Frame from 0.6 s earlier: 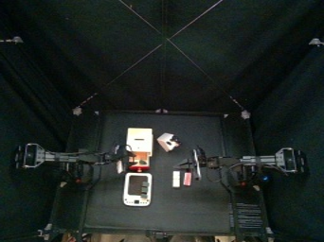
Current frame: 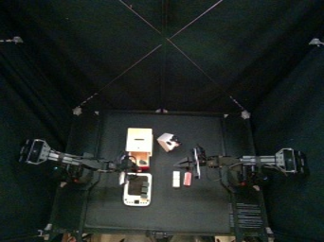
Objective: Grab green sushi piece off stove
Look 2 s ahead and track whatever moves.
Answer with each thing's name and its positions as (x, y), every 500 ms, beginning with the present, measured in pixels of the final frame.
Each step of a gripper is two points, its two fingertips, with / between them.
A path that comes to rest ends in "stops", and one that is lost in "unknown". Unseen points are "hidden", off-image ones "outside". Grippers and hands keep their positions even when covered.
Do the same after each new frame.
robot's left gripper: (141, 167)/(140, 178) (144, 177)/(143, 188) (146, 179)/(144, 190) stops

